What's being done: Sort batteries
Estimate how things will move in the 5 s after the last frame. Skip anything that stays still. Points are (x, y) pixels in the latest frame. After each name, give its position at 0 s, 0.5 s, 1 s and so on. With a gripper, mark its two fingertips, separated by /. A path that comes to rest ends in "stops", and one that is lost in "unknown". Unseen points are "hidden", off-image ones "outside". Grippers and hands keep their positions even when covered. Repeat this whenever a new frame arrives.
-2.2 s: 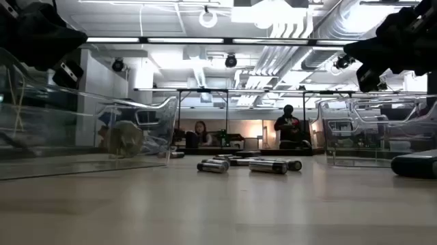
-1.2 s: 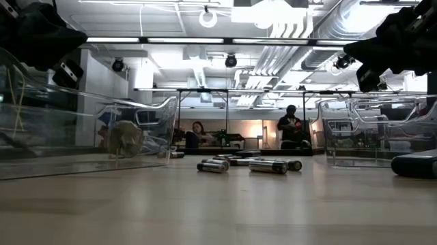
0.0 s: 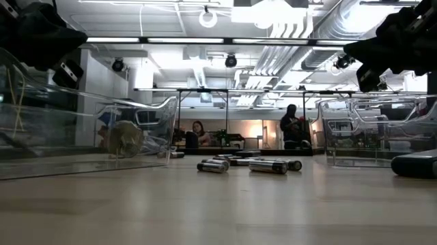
robot's left gripper: (84, 37)/(84, 37) (84, 37)/(84, 37) (84, 37)/(84, 37) (84, 37)/(84, 37) (84, 37)/(84, 37) (84, 37)/(84, 37) (97, 18)/(97, 18) outside outside stops
robot's right gripper: (345, 50)/(345, 50) (345, 50)/(345, 50) (345, 50)/(345, 50) (345, 50)/(345, 50) (345, 50)/(345, 50) (337, 37)/(337, 37) outside outside (262, 102)/(271, 104) (266, 161)/(274, 158) (262, 168)/(267, 167)

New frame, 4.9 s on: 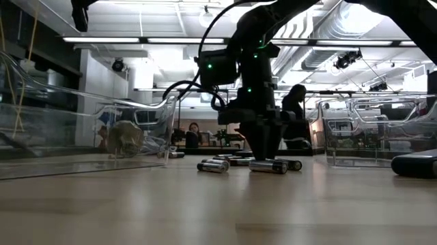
silver and black battery: (258, 160) (253, 138) (294, 89) (345, 112) (351, 158) stops
silver and black battery: (242, 163) (242, 163) (242, 163) (242, 163) (242, 163) (242, 163) (242, 163) (250, 110) (332, 92) hidden hidden
robot's left gripper: outside outside outside outside outside outside (124, 1)/outside (123, 1)/outside (136, 8)/(136, 2) (138, 12)/(139, 6) (139, 13)/(139, 7)
robot's right gripper: (261, 169)/(269, 167) (254, 137)/(254, 137) (294, 75)/(295, 75) (342, 95)/(346, 95) (268, 54)/(277, 65) (248, 126)/(250, 131) (241, 167)/(240, 164) (251, 108)/(251, 108) (332, 95)/(335, 95) (301, 83)/(315, 92) (267, 116)/(285, 126)

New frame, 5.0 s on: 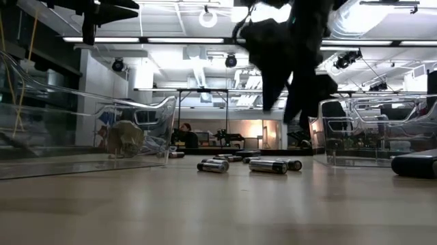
silver and black battery: (350, 158) (352, 159) (353, 159) (354, 158) (355, 157) (361, 157) stops
silver and black battery: (287, 165) (286, 165) (295, 162) (311, 159) (326, 155) stops
silver and black battery: (252, 160) (252, 160) (252, 160) (252, 160) (252, 160) (252, 160) (252, 160) (299, 128) (347, 96) (378, 122) hidden
clear plastic bin: (389, 131) (385, 131) (382, 131) stops
robot's right gripper: (267, 116)/(285, 126) (266, 167)/(286, 165) (275, 167)/(282, 167) (321, 89)/(322, 88) (319, 87)/(332, 82) (263, 124)/(269, 123) (256, 165)/(248, 161) (270, 127)/(270, 127) (347, 99)/(347, 99) (373, 121)/(386, 124) (280, 57)/(289, 74)

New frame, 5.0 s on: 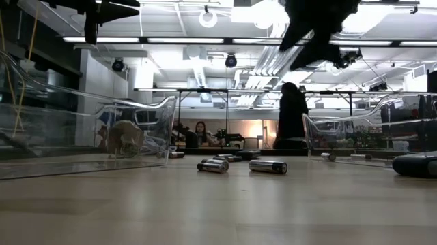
silver and black battery: (268, 167) (268, 167) (283, 150) (341, 84) hidden hidden hidden hidden hidden hidden hidden
silver and black battery: (216, 165) (216, 165) (216, 165) (216, 165) (216, 165) (216, 165) (223, 165) (261, 166) (312, 169) (355, 172) (360, 169)
robot's left gripper: (140, 11)/(140, 5) (139, 14)/(140, 7) (139, 16)/(140, 10) (139, 19)/(140, 13) stops
robot's right gripper: (280, 57)/(289, 74) (253, 145)/(266, 148) (297, 166)/(298, 165) (358, 99)/(361, 98) (298, 74)/(315, 84) (213, 124)/(233, 139) (197, 167)/(216, 167) (261, 136)/(261, 136) (289, 87)/(291, 88) (367, 159)/(389, 162) (367, 193)/(396, 195)

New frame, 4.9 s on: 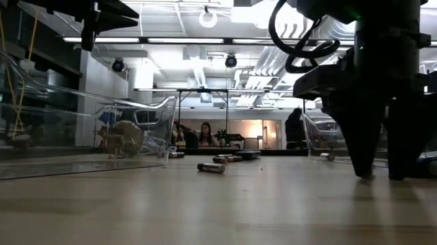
silver and black battery: (367, 170) (329, 167) (290, 163) (251, 160) (236, 158) (232, 158) (248, 147) (284, 117) (320, 92) (351, 100) (363, 157)
copper and black battery: (233, 159) (233, 159) (233, 159) (233, 159) (233, 159) (234, 159) (237, 159) (239, 159) (241, 159) stops
robot's right gripper: (364, 193)/(396, 196) (328, 156)/(348, 161) (285, 137)/(300, 142) (258, 141)/(255, 140) (247, 163)/(244, 159) (236, 156)/(233, 154) (241, 165)/(237, 163) (271, 167)/(270, 167) (326, 92)/(327, 91) (345, 87)/(349, 86) (262, 63)/(272, 72)

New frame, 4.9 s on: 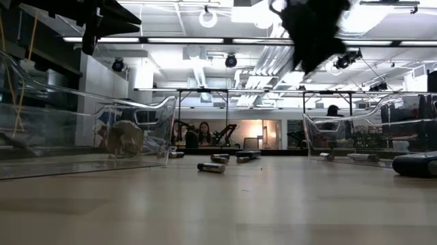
slim silver and black battery: (211, 167) (211, 167) (211, 167) (265, 147) (319, 128) (362, 124) (359, 160) stops
rectangular 9V battery: (167, 155) (167, 155) (167, 155) (167, 155) (167, 155) (167, 155) (167, 155) (167, 155) (166, 155) (154, 84) (95, 131)
small cylindrical battery: (177, 155) (177, 155) (177, 155) (177, 155) (177, 155) (177, 155) (177, 155) (177, 155) (185, 155) (193, 155) (198, 155)
robot's left gripper: (140, 28)/(142, 23) (140, 28)/(142, 23) (140, 32)/(141, 26) (140, 30)/(141, 24) (140, 30)/(141, 25) (143, 33)/(144, 27) (172, 81)/(175, 79) (164, 145)/(171, 145) (163, 161)/(168, 161) (155, 86)/(156, 85) (95, 83)/(98, 75)
robot's right gripper: (290, 75)/(300, 80) (217, 118)/(229, 133) (200, 168)/(214, 171) (270, 142)/(270, 142) (361, 102)/(361, 102) (350, 103)/(361, 106) (326, 70)/(340, 75) (322, 68)/(337, 75) stops

